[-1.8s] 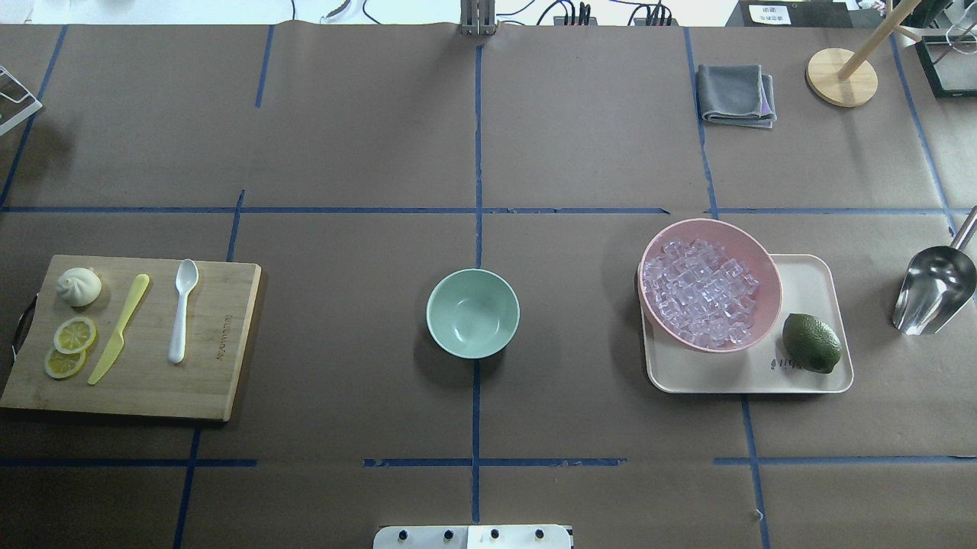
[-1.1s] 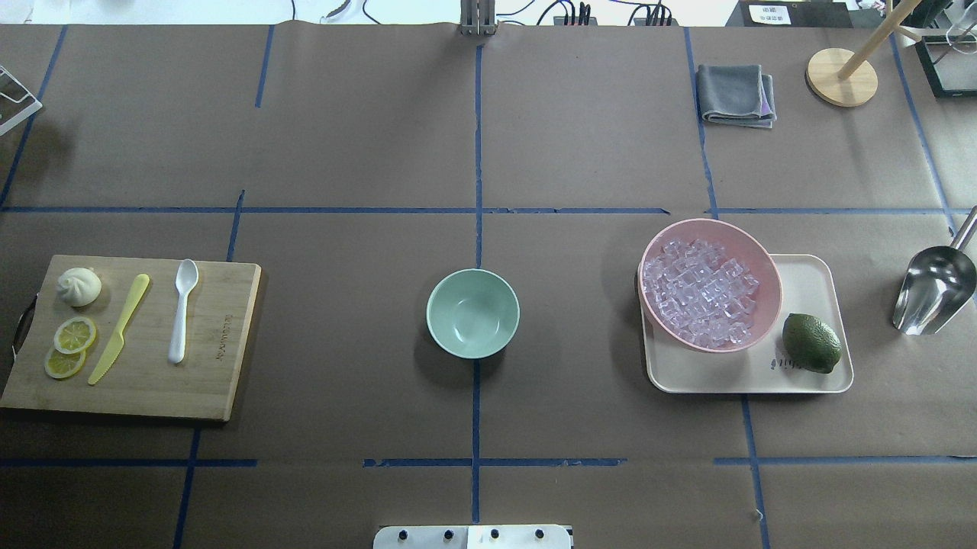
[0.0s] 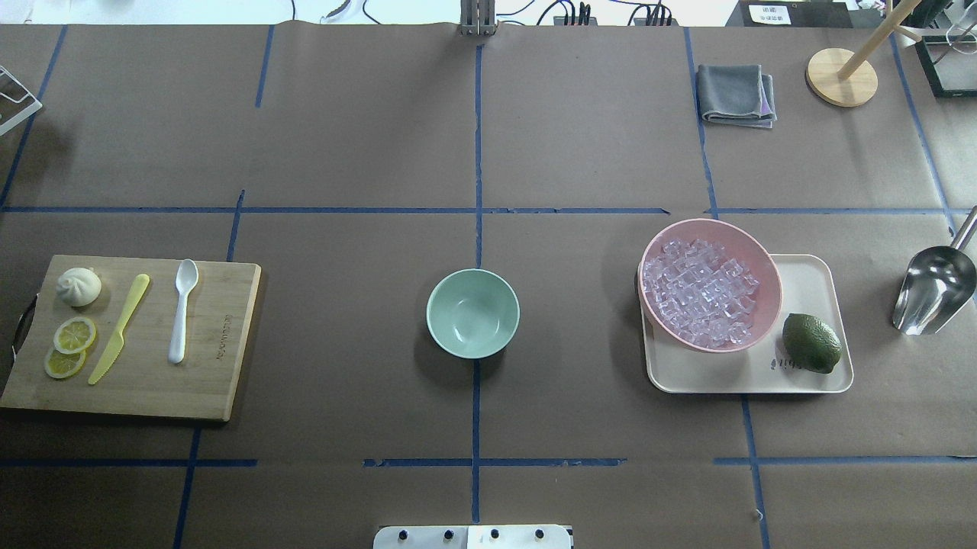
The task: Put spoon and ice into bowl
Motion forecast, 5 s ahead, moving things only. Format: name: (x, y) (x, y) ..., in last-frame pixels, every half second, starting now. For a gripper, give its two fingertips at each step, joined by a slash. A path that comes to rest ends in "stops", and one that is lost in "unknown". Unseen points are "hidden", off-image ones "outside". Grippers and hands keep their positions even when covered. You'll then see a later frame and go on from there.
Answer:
white plastic spoon: (182, 310) (182, 310) (182, 310) (182, 310) (182, 310) (182, 310) (182, 310) (187, 307) (241, 309) (343, 316) (443, 311)
robot's left gripper: outside outside (51, 271)/(108, 269) (124, 286)/(182, 282) (146, 299)/(203, 296) (150, 303)/(203, 301) (168, 306)/(193, 305) (180, 305)/(189, 304) (199, 295)/(208, 295) (328, 301)/(338, 302) (437, 305)/(446, 306)

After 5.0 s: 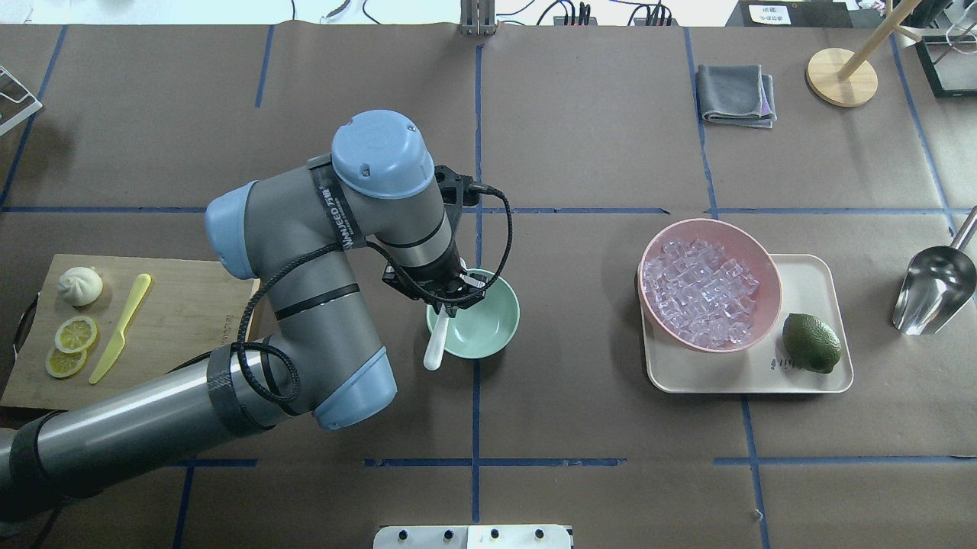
white plastic spoon: (444, 311) (463, 332) stops
clear ice cube: (711, 296) (711, 296) (711, 296) (711, 296) (711, 296) (711, 296) (711, 296) (711, 296) (672, 298) (590, 303) (508, 308)
robot's left gripper: (437, 305)/(447, 307) (455, 312)/(466, 314) (430, 290)/(475, 298) (327, 240)/(376, 247) (213, 215)/(262, 223) (176, 217)/(228, 226) (174, 217)/(226, 226) (174, 216)/(226, 226) (166, 221)/(220, 230) (161, 217)/(215, 226) (157, 214)/(212, 223)
robot's right gripper: outside outside outside (878, 252)/(938, 254) (740, 259)/(800, 282) (698, 274)/(752, 304) (690, 281)/(739, 308) (697, 287)/(726, 303) (684, 281)/(698, 290) (559, 291)/(574, 299) (485, 300)/(500, 308)

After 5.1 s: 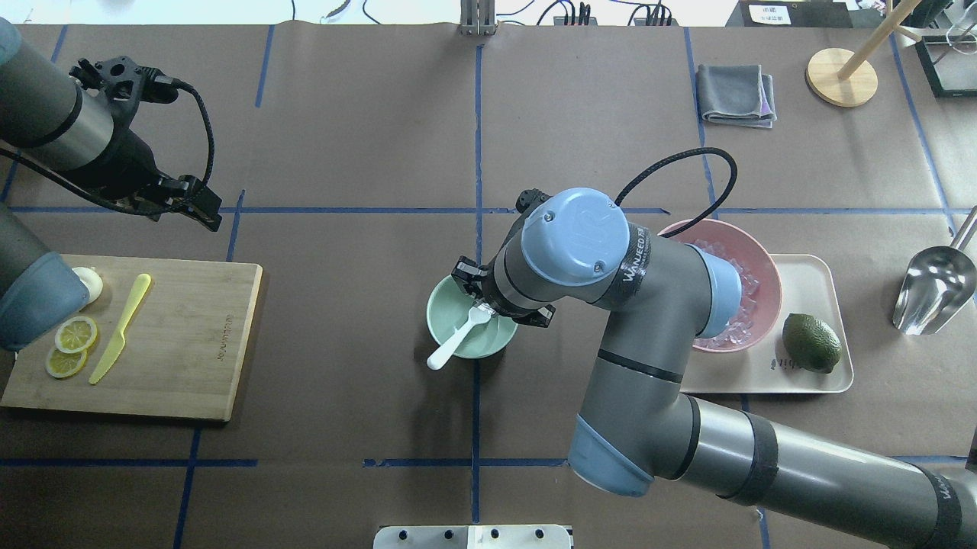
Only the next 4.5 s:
robot's left gripper: (157, 214)/(212, 223) (155, 214)/(211, 224) (109, 213)/(165, 226) outside outside outside outside outside outside outside
robot's right gripper: (480, 302)/(495, 311) (470, 300)/(501, 317) (527, 268)/(583, 299) (719, 231)/(779, 256) (919, 243)/outside outside outside outside outside outside

